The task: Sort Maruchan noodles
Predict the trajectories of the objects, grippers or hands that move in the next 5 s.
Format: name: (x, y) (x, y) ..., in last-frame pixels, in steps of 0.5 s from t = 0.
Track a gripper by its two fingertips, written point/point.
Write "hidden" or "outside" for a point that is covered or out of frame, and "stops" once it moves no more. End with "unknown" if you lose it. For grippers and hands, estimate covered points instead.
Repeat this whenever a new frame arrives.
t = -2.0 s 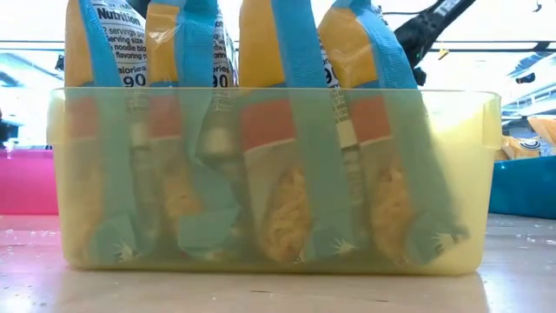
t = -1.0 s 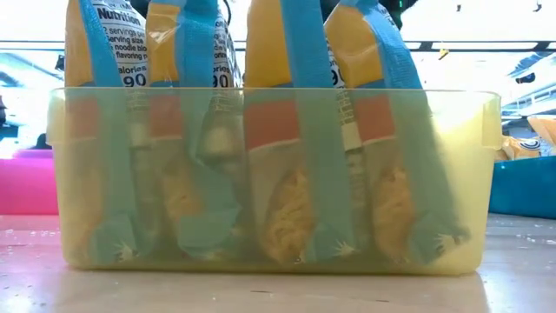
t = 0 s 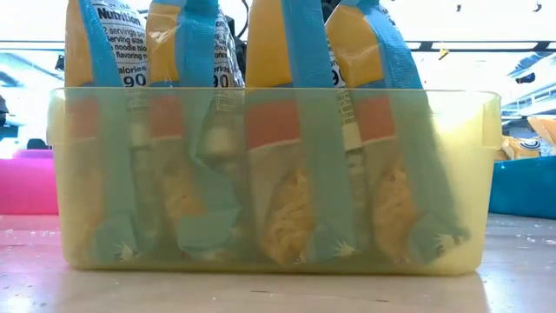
pink plastic bin: (50, 182) (50, 182) (50, 182) (50, 182) (58, 182) (76, 182) (94, 181) (106, 181) hidden hidden hidden
left gripper: (243, 109)/(261, 109) (195, 70)/(208, 70) (128, 69)/(141, 69) (58, 87)/(72, 86) (36, 113)/(52, 112) (87, 152)/(104, 152) (109, 148)/(126, 148) (126, 143)/(143, 143) (156, 139)/(174, 139) (169, 130)/(187, 130) (173, 112)/(193, 112)
right gripper: (282, 100)/(304, 104) (291, 91)/(313, 96) (303, 90)/(324, 95) (309, 88)/(331, 93) (320, 87)/(342, 91) (339, 87)/(361, 91) (339, 87)/(361, 91) (339, 91)/(361, 96) (330, 96)/(352, 100) (343, 104)/(365, 109) (365, 129)/(387, 134)

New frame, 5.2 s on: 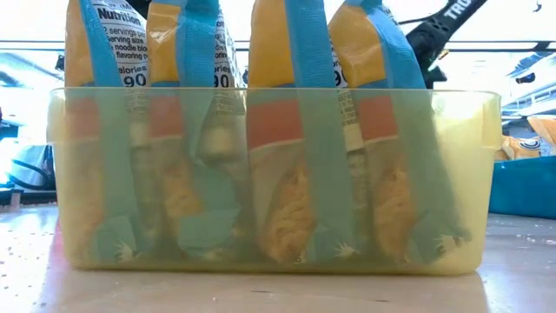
left gripper: (174, 104)/(195, 104) (178, 87)/(200, 87) (219, 50)/(208, 60) (252, 40)/(232, 52) (258, 57)/(252, 63) (246, 53)/(249, 55) (206, 67)/(219, 67) (174, 91)/(191, 91) (179, 103)/(196, 103) (188, 119)/(205, 119) (191, 128)/(208, 128)
right gripper: (374, 139)/(395, 143) (382, 143)/(395, 148) (342, 95)/(355, 99) (300, 61)/(313, 65) (277, 54)/(293, 61) (276, 47)/(296, 56) (285, 50)/(306, 57) (293, 63)/(315, 67) (298, 85)/(320, 90) (292, 109)/(314, 113) (285, 121)/(307, 125)

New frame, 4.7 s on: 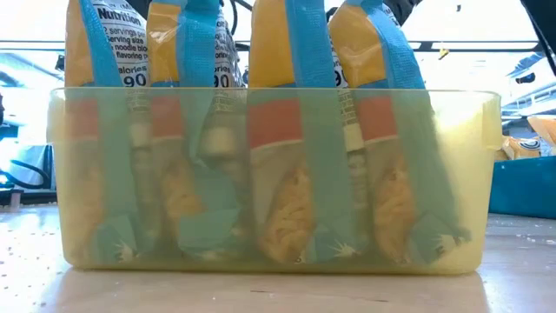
left gripper: (191, 126)/(208, 126) (191, 129)/(208, 129) (191, 130)/(208, 130) (187, 127)/(205, 127) (182, 119)/(200, 119) (182, 110)/(199, 110) (178, 96)/(195, 96) outside outside outside outside
right gripper: (287, 117)/(308, 122) (284, 124)/(305, 128) (282, 123)/(304, 128) (294, 122)/(315, 126) (316, 125)/(337, 129) (340, 131)/(361, 136) (343, 117)/(365, 122) outside outside outside outside

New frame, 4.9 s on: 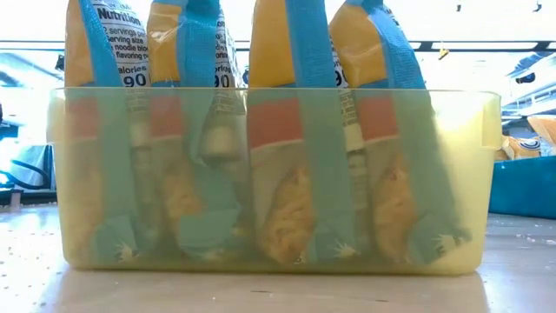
left gripper: outside outside outside outside (171, 65)/(193, 65) (179, 87)/(201, 87) (190, 111)/(212, 111) (204, 135)/(226, 135) (208, 139)/(230, 139) stops
right gripper: outside outside outside outside outside (317, 75)/(339, 79) (295, 105)/(317, 110) (278, 130)/(300, 135) (274, 135)/(295, 139) stops

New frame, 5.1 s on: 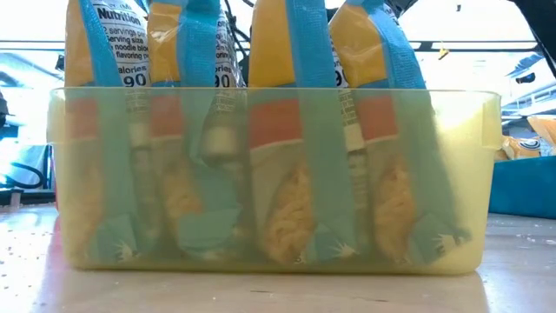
red noodle packet: hidden hidden hidden hidden hidden hidden hidden (276, 48) (269, 41) (227, 23) hidden
left gripper: (208, 135)/(230, 135) (191, 109)/(213, 109) (174, 96)/(195, 96) (169, 91)/(191, 91) (169, 88)/(191, 88) (177, 71)/(199, 71) (208, 50)/(222, 52) (250, 31)/(250, 38) (252, 19)/(256, 24) (206, 7)/(218, 8) (126, 53)/(139, 53)
right gripper: (274, 130)/(295, 135) (321, 113)/(343, 117) (395, 126)/(417, 130) (395, 152)/(417, 156) (389, 152)/(405, 156) (376, 121)/(389, 125) (343, 77)/(356, 81) (300, 38)/(313, 43) (284, 23)/(304, 28) (296, 29)/(318, 33) (310, 37)/(332, 42)

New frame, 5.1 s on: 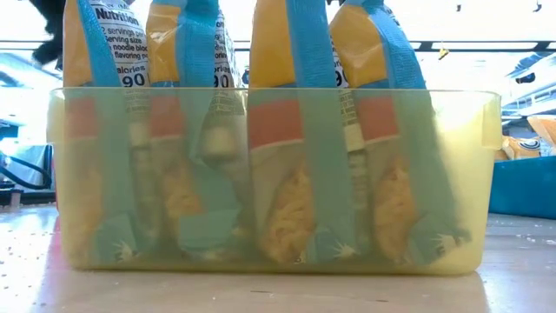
pink plastic bin: (129, 180) (126, 180) (119, 180) (115, 180) (117, 180) (121, 179) (127, 179) hidden (122, 180) hidden hidden
left gripper: (109, 65)/(122, 65) (101, 93)/(114, 93) (90, 94)/(105, 92) (83, 97)/(103, 90) (83, 104)/(109, 96) (89, 113)/(116, 104) (105, 128)/(131, 119) (113, 132)/(139, 123) (118, 137)/(144, 128) (125, 133)/(151, 124) (123, 118)/(149, 109)
right gripper: (313, 39)/(334, 43) (313, 43)/(334, 48) (313, 43)/(334, 48) (304, 42)/(326, 46) (272, 53)/(295, 56) (226, 77)/(248, 81) (193, 93)/(212, 102) (181, 112)/(202, 121) (178, 119)/(200, 128) (183, 119)/(205, 128) (196, 113)/(218, 121)

